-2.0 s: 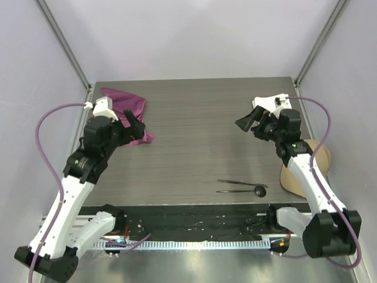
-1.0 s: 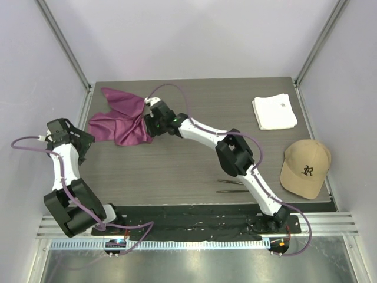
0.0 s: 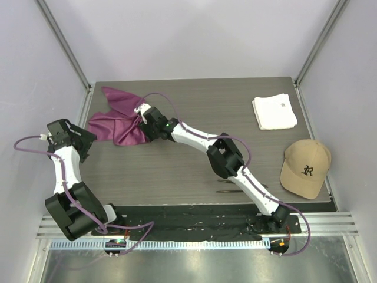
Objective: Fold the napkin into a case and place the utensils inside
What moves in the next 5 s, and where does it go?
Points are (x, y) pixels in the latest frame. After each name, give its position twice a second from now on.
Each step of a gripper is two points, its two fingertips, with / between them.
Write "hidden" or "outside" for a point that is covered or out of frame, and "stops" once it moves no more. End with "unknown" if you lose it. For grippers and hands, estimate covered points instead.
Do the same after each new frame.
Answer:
magenta cloth napkin: (121, 119) (121, 119) (153, 128) (153, 128) (153, 128) (153, 128) (153, 128) (147, 130) (128, 136) (124, 144) (139, 151)
robot's left gripper: (88, 154)/(95, 139) (88, 154)/(95, 139) (99, 155)/(106, 144) (118, 159)/(126, 152) (122, 162)/(129, 155) (125, 158)/(130, 153) (128, 155)/(128, 155) (113, 140)/(113, 140) (54, 113)/(54, 113) (36, 118)/(36, 118) (63, 123)/(63, 123)
robot's right gripper: (148, 137)/(156, 130) (154, 133)/(154, 133) (193, 134)/(193, 134) (188, 132)/(188, 132) (187, 132)/(187, 132) (187, 132)/(187, 132) (187, 132)/(187, 132) (186, 127)/(186, 127) (189, 81)/(189, 81) (228, 80)/(228, 80) (230, 81)/(230, 81)

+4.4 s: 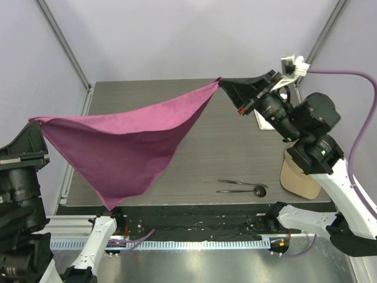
magenta cloth napkin: (122, 143) (136, 150) (150, 156) (157, 147) (157, 148) (161, 154) (163, 157) stops
robot's left gripper: (35, 116)/(35, 116) (49, 127)/(49, 127) (96, 122)/(96, 122) (101, 120)/(101, 120) (102, 120)/(102, 120) (108, 151)/(108, 151) (114, 173)/(114, 173) (114, 178)/(114, 178) (117, 182)/(117, 182) (118, 186)/(118, 186) (121, 187)/(121, 187)
robot's right gripper: (222, 78)/(222, 78) (240, 84)/(240, 84) (190, 90)/(190, 90) (185, 84)/(185, 84) (187, 93)/(187, 93) (204, 115)/(205, 115) (217, 138)/(217, 138) (219, 143)/(219, 143) (219, 146)/(219, 146) (222, 148)/(222, 148) (222, 148)/(222, 148)

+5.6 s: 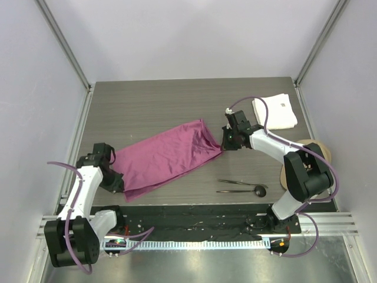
magenta cloth napkin: (163, 159) (163, 159) (163, 159) (164, 160) (163, 158) (156, 147) (154, 142) (154, 142) (154, 142) (156, 143) (158, 143)
robot's left gripper: (122, 190)/(122, 190) (122, 192)/(122, 192) (123, 194)/(123, 194) (122, 190)/(122, 190) (109, 143)/(109, 143) (91, 124)/(91, 124) (82, 114)/(89, 105) (120, 109)/(124, 104) (138, 121)/(141, 117) (135, 120)/(141, 114) (124, 111)/(130, 105)
robot's right gripper: (223, 149)/(223, 149) (223, 149)/(223, 149) (223, 150)/(223, 150) (222, 150)/(223, 150) (203, 106)/(204, 106) (182, 88)/(183, 88) (180, 82)/(192, 83) (199, 112)/(203, 113) (196, 122)/(197, 123) (205, 129)/(206, 129) (193, 101)/(195, 102)

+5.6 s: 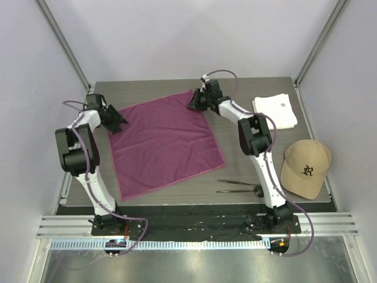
magenta cloth napkin: (161, 144) (163, 147) (163, 147) (162, 147) (161, 146) (162, 146) (163, 147) (164, 144) (167, 139) (169, 143) (171, 152)
robot's left gripper: (122, 129)/(127, 122) (103, 101)/(109, 96) (107, 112)/(113, 109) (107, 115)/(114, 112) (110, 113)/(112, 113) (116, 113)/(116, 112) (121, 114)/(122, 113) (119, 107)/(120, 107) (115, 105)/(116, 104) (116, 116)/(116, 116) (118, 135)/(118, 135)
robot's right gripper: (187, 108)/(189, 109) (188, 99)/(194, 99) (194, 94)/(202, 92) (194, 98)/(203, 96) (192, 97)/(203, 95) (189, 98)/(195, 96) (193, 97)/(193, 97) (194, 92)/(194, 92) (198, 82)/(198, 82) (202, 94)/(202, 94) (212, 116)/(212, 116)

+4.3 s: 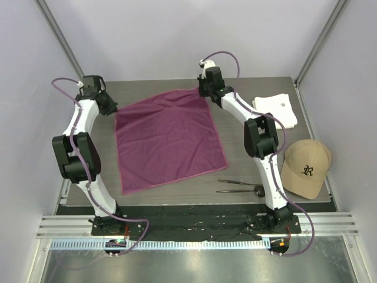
magenta cloth napkin: (168, 140) (171, 148) (172, 158) stops
robot's left gripper: (116, 110)/(116, 110) (117, 129)/(117, 128) (118, 146)/(118, 146) (117, 158)/(118, 157) (118, 163)/(118, 163) (118, 167)/(119, 167) (120, 173)/(120, 173) (120, 176)/(121, 175) (120, 176)/(121, 176) (108, 169)/(119, 155) (130, 162)/(137, 155)
robot's right gripper: (200, 90)/(200, 90) (210, 103)/(210, 103) (217, 134)/(217, 134) (221, 139)/(221, 139) (221, 144)/(221, 144) (221, 144)/(221, 144) (221, 145)/(221, 145) (221, 146)/(221, 146) (222, 153)/(222, 153) (219, 145)/(232, 145) (212, 143)/(219, 142)

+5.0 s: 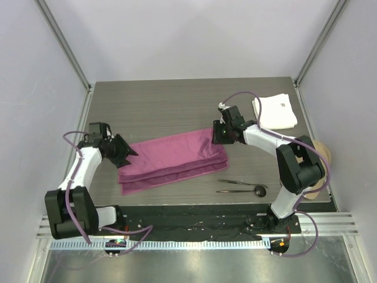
robot's left gripper: (130, 162)/(137, 154) (132, 164)/(139, 156) (130, 166)/(138, 158) (116, 173)/(124, 165) (114, 172)/(121, 167) (113, 173)/(121, 167) (114, 175)/(121, 169) (115, 176)/(122, 171) (117, 173)/(124, 169) (121, 172)/(121, 172) (120, 173)/(120, 173)
robot's right gripper: (212, 142)/(219, 142) (215, 154)/(221, 153) (217, 154)/(223, 154) (221, 152)/(230, 152) (223, 154)/(227, 154) (222, 156)/(226, 156) (224, 156)/(224, 156) stops

